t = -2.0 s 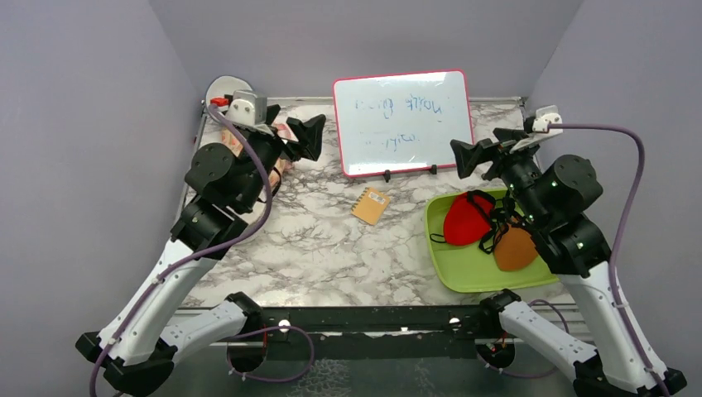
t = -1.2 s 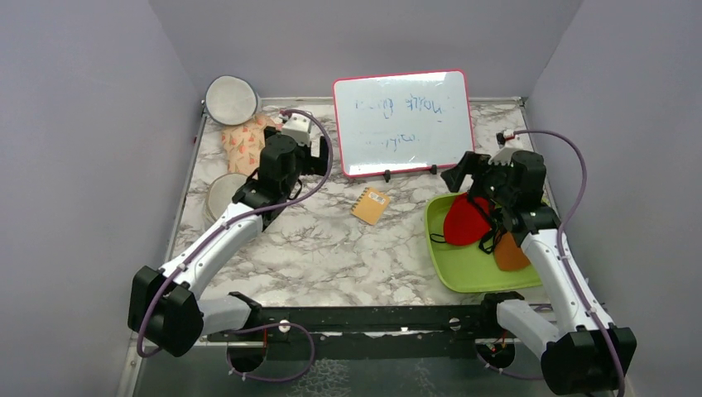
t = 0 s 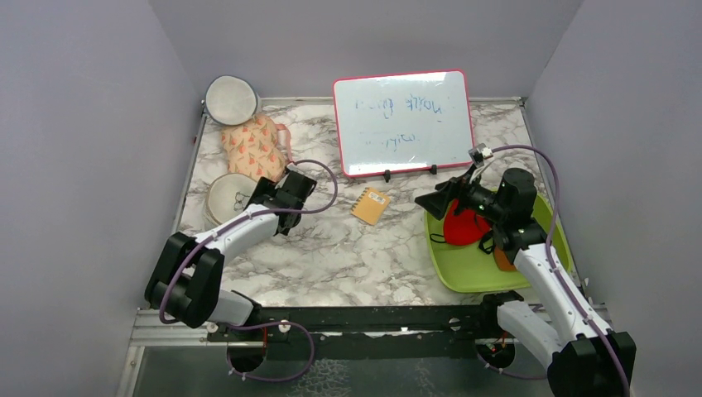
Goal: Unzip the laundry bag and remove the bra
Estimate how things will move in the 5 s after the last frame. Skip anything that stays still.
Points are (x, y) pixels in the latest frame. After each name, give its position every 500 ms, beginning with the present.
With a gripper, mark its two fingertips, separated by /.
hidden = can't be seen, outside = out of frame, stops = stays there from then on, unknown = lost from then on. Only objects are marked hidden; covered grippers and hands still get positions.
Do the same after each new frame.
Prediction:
white mesh laundry bag: (233, 202) (233, 202) (238, 203) (270, 200) (312, 210) stops
robot's left gripper: (248, 205)/(270, 215) (252, 198)/(264, 205) (264, 203)/(268, 205) (300, 202)/(302, 203) (328, 208)/(330, 210) stops
robot's right gripper: (417, 198)/(435, 186) (418, 197)/(436, 185) (416, 198)/(435, 186) (412, 200)/(429, 189) (372, 232)/(385, 213) (334, 242)/(341, 219) (331, 229)/(337, 212) (332, 219)/(341, 204) (333, 213)/(341, 202) (336, 207)/(340, 202) (338, 205)/(339, 203)

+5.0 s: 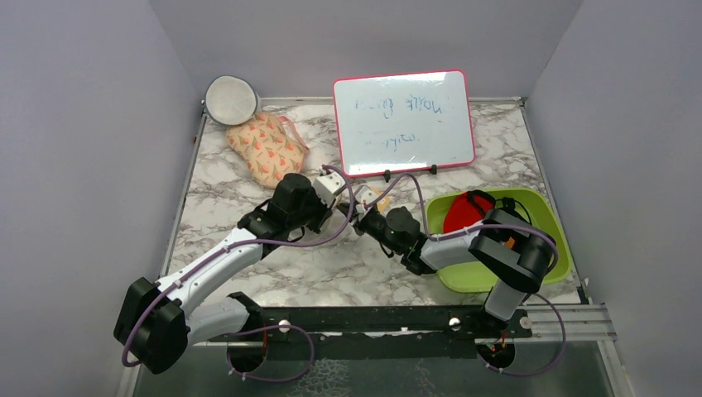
white mesh laundry bag: (316, 212) (330, 220) (334, 216) (332, 218) (333, 220) (335, 223) stops
robot's left gripper: (331, 210)/(333, 212) (345, 222)/(346, 224) (347, 225)/(352, 235) (345, 224)/(356, 233) (342, 232)/(349, 239) (343, 226)/(345, 229) (346, 222)/(348, 225) (341, 226)/(347, 233) (348, 230)/(357, 244) (350, 232)/(352, 235) (348, 230)/(349, 233)
robot's right gripper: (338, 204)/(339, 203) (356, 195)/(357, 194) (359, 211)/(360, 210) (354, 229)/(354, 228) (354, 232)/(354, 231) (360, 222)/(361, 221) (369, 207)/(370, 206) (365, 225)/(365, 224) (360, 235)/(360, 234) (360, 235)/(361, 234) (370, 223)/(371, 222)

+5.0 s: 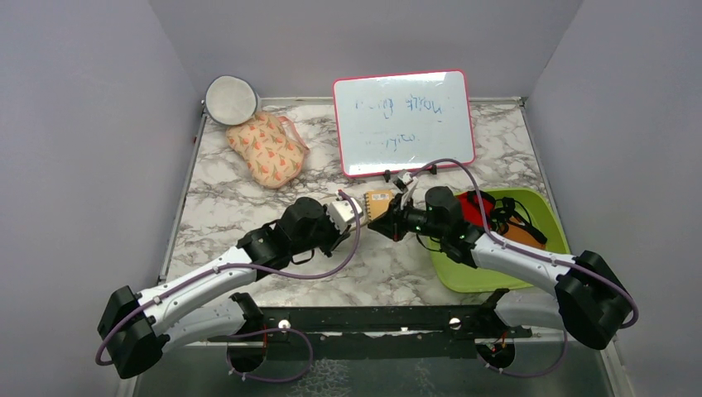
robot's left gripper: (348, 230)/(349, 233) (346, 227)/(348, 229) (344, 226)/(354, 240) (357, 229)/(363, 239) (363, 227)/(364, 230) (353, 223)/(354, 225) (349, 220)/(351, 222) (345, 220)/(353, 231) (348, 225)/(351, 229) (349, 224)/(351, 226) (346, 216)/(348, 219)
robot's right gripper: (370, 223)/(371, 222) (375, 218)/(376, 217) (370, 230)/(370, 229) (367, 232)/(368, 231) (367, 231)/(367, 230) (369, 217)/(370, 216) (370, 210)/(371, 209) (361, 221)/(361, 220) (353, 230)/(354, 229) (358, 222)/(359, 221) (373, 211)/(374, 211)

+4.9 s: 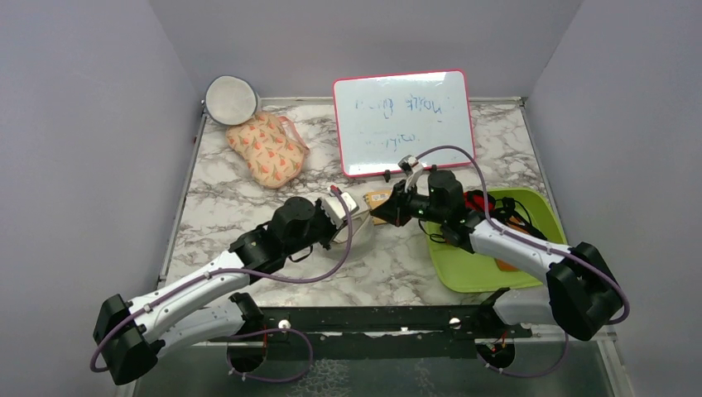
white mesh laundry bag: (343, 227) (342, 228) (341, 230) (341, 231) (344, 233) (344, 235) (344, 239) (345, 243) stops
robot's right gripper: (373, 211)/(374, 210) (369, 218)/(369, 217) (357, 231)/(357, 230) (356, 227)/(357, 226) (370, 212)/(370, 211) (363, 226)/(363, 225) (355, 231)/(356, 231) (363, 217)/(364, 216) (362, 211)/(363, 210) (368, 216)/(374, 208) (350, 218)/(356, 189)

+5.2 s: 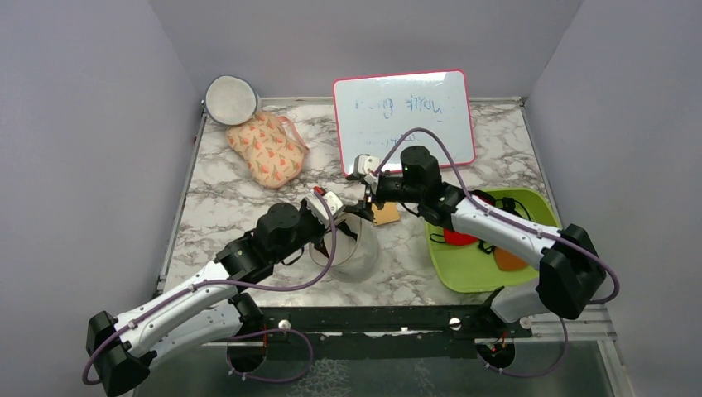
white mesh laundry bag: (346, 246) (344, 238) (346, 226) (350, 238) stops
robot's left gripper: (336, 212)/(338, 214) (330, 207)/(336, 213) (315, 195)/(336, 212) (317, 197)/(337, 214) (317, 199)/(337, 215) (309, 212)/(338, 222) (319, 248)/(327, 249) (323, 256)/(325, 256) stops
robot's right gripper: (341, 209)/(344, 181) (337, 209)/(337, 207) (354, 190)/(355, 190) (367, 191)/(391, 191) (354, 212)/(369, 202) (351, 258)/(358, 252) (349, 268)/(357, 263) (326, 248)/(343, 235) (324, 263)/(346, 248) (326, 258)/(343, 248) (328, 255)/(338, 248)

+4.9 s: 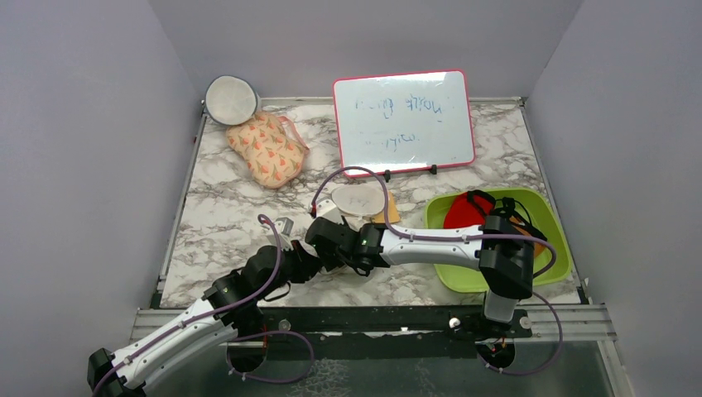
white bra with black straps: hidden (328, 250) (326, 249) (326, 249) (328, 244) (337, 226) (383, 187) (469, 201) (474, 219) (474, 226) (482, 231)
robot's left gripper: (322, 261)/(324, 261) (323, 261)/(325, 261) (323, 261)/(325, 261) (323, 262)/(325, 261) (323, 262)/(325, 261) (323, 261)/(325, 261) (322, 258)/(328, 258) (315, 253)/(335, 254) (313, 250)/(336, 252) (309, 250)/(333, 252) (308, 248)/(332, 251)
robot's right gripper: (326, 256)/(340, 247) (327, 252)/(333, 248) (324, 251)/(333, 245) (327, 250)/(329, 248) (325, 250)/(327, 249) (333, 231)/(334, 230) (381, 186)/(383, 185) (457, 196)/(459, 196) (462, 213)/(464, 213) (455, 213)/(462, 216) (479, 214)/(482, 216)

